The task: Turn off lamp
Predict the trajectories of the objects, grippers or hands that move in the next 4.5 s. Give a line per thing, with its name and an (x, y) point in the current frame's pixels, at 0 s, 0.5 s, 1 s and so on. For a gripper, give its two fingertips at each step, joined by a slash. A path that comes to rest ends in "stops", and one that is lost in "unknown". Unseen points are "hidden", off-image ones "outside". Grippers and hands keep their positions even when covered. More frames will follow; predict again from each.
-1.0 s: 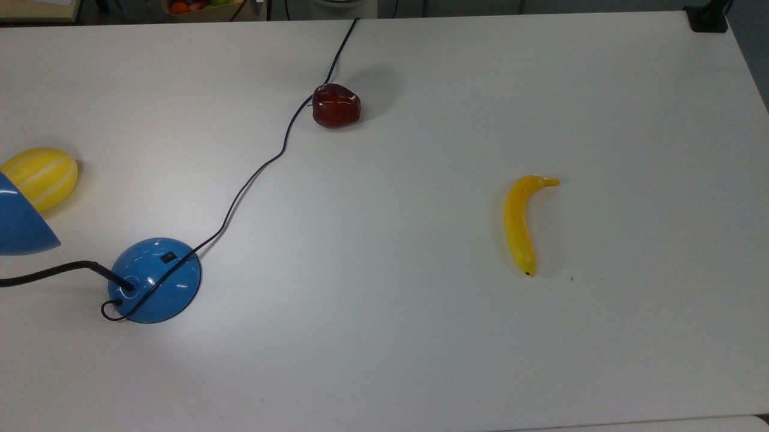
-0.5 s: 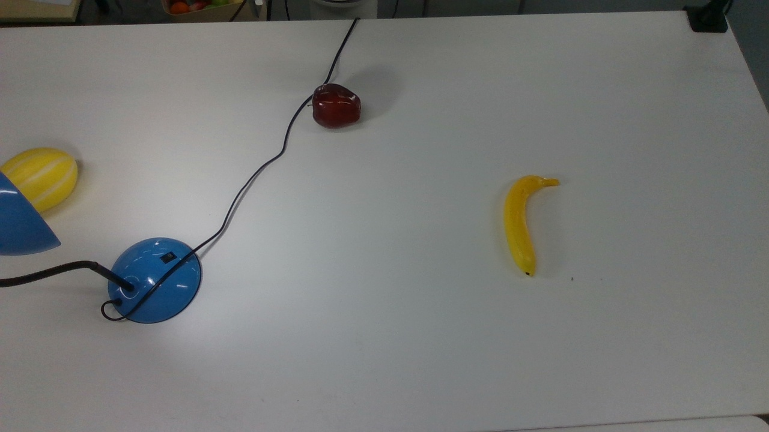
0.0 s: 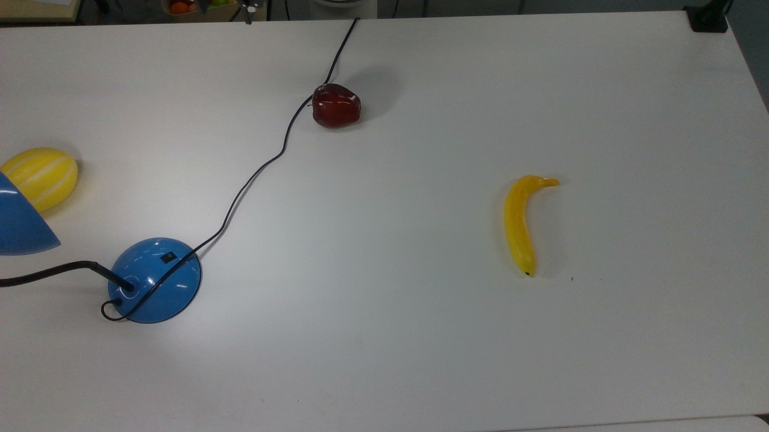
gripper: (202, 10)/(246, 18) (226, 54)/(229, 54) (202, 96)/(203, 97) (185, 167)/(186, 167) (162, 219)/(162, 219) (152, 242)/(153, 242) (164, 255)/(164, 255) (165, 255)/(166, 255) (172, 253)/(173, 254) (186, 246)/(186, 246)

